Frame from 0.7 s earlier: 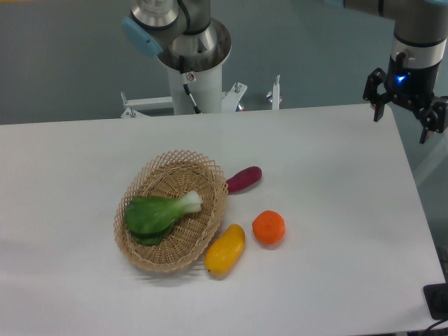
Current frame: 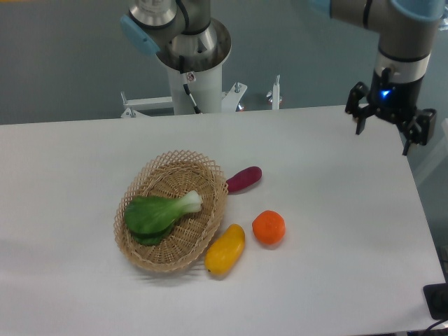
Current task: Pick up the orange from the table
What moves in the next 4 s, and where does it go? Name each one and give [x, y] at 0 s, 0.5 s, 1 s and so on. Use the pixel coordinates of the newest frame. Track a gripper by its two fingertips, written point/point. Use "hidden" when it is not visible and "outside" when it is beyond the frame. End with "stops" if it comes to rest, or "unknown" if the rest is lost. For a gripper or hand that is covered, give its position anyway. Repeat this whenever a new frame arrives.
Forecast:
orange: [269, 228] [269, 228] [269, 228] [269, 228] [269, 228] [272, 228] [280, 228] [314, 217] [361, 166]
gripper: [408, 148]/[364, 129] [361, 184]/[317, 173] [315, 206]/[276, 194] [300, 225]/[262, 215] [288, 231]/[252, 220] [288, 234]/[253, 223] [288, 232]/[264, 225] [329, 223]/[300, 215] [380, 172]/[348, 161]

